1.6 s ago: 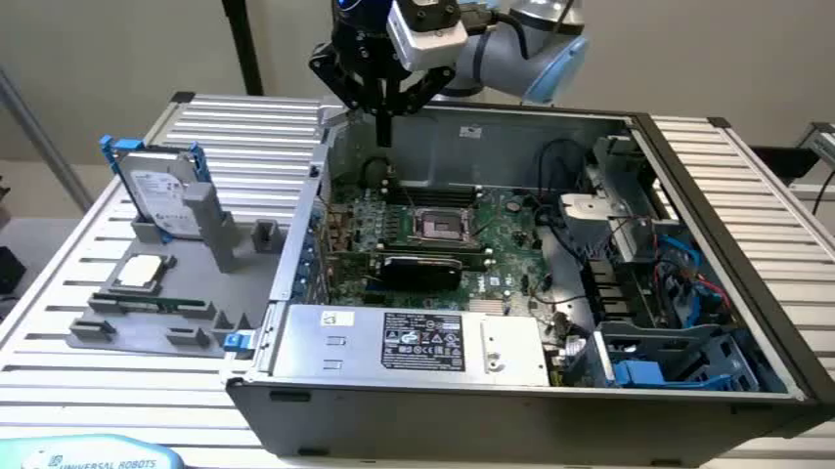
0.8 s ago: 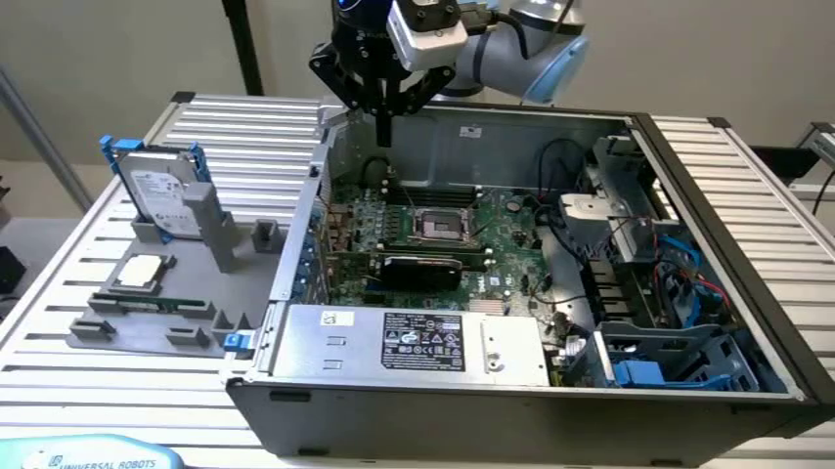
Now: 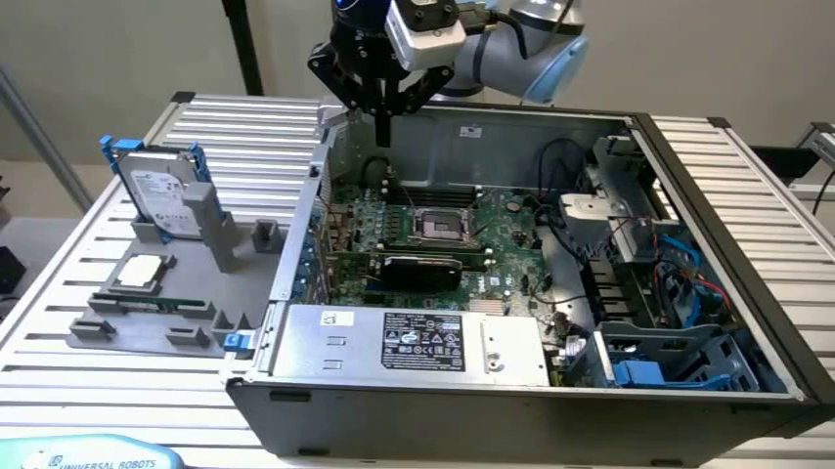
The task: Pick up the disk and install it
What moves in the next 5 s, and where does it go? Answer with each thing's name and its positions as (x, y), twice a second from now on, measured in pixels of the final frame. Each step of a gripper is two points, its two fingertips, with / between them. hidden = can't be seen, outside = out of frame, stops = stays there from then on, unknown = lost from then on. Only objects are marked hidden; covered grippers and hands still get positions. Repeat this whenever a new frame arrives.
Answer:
black robot gripper: (380, 146)/(386, 146) (358, 145)/(364, 145) (335, 144)/(342, 144) (314, 143)/(322, 143) (292, 142)/(299, 142) (267, 141)/(274, 141) (245, 139)/(253, 137) (225, 134)/(232, 133) (205, 128)/(213, 126) (186, 122)/(194, 120) (168, 119)/(176, 116)

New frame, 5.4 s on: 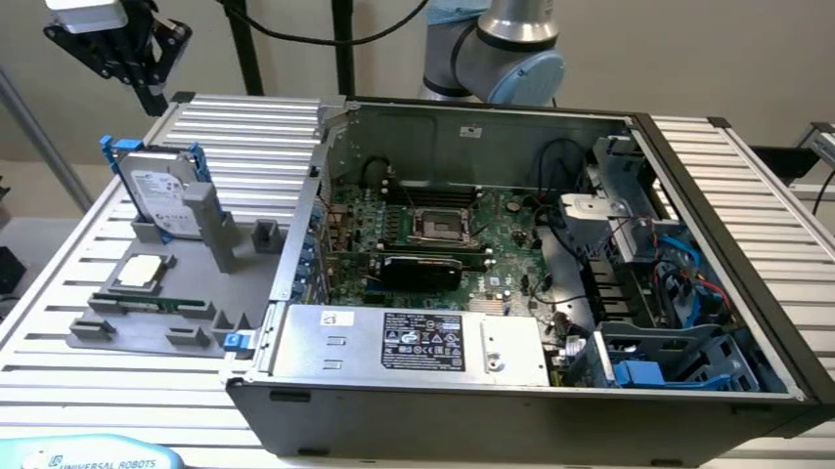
black robot gripper: (154, 116)/(162, 113) (138, 115)/(146, 112) (121, 114)/(129, 111) (105, 112)/(113, 110) stops

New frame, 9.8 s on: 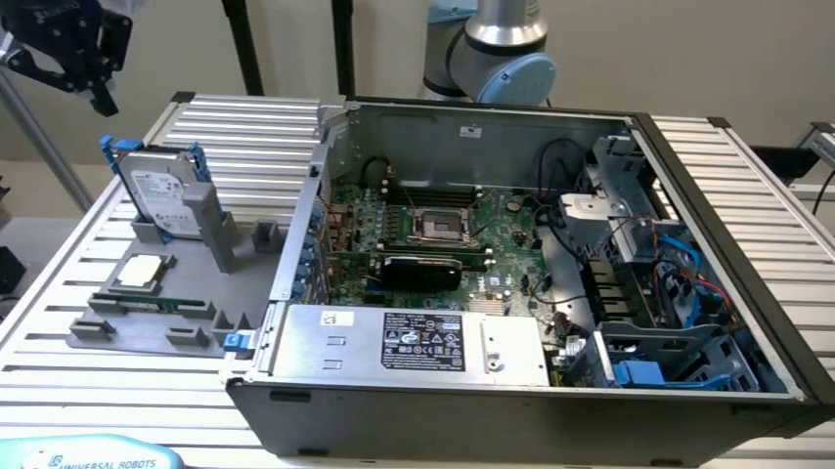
black robot gripper: (106, 116)/(113, 112) (106, 116)/(113, 112) (106, 116)/(113, 113) (106, 116)/(113, 113) (106, 116)/(113, 113) (108, 117)/(116, 113) (110, 118)/(117, 114) (110, 119)/(117, 115) (110, 124)/(120, 116) (110, 130)/(123, 118) (110, 135)/(125, 120)

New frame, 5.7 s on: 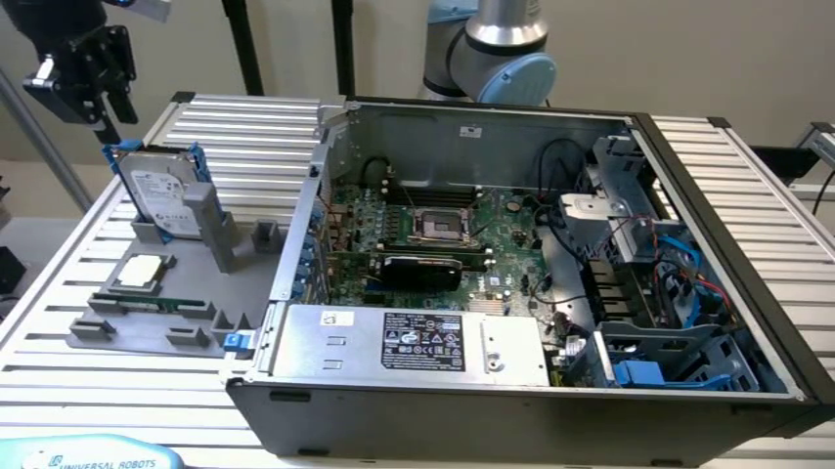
black robot gripper: (111, 143)/(129, 122) (114, 149)/(132, 127) (116, 155)/(135, 131) (119, 162)/(138, 136) (123, 167)/(141, 142) (126, 171)/(144, 146) stops

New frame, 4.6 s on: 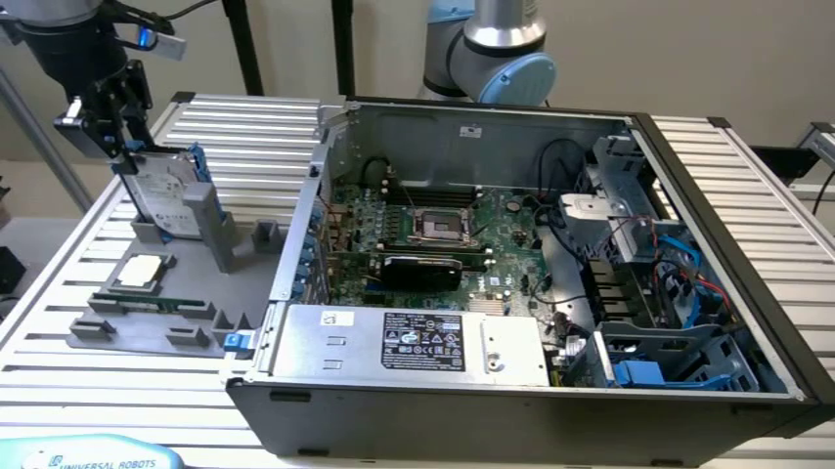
black robot gripper: (128, 175)/(146, 150) (129, 176)/(147, 152) (130, 178)/(147, 155) (131, 180)/(147, 157) (132, 181)/(147, 159) (133, 180)/(145, 163) (134, 179)/(142, 167) stops

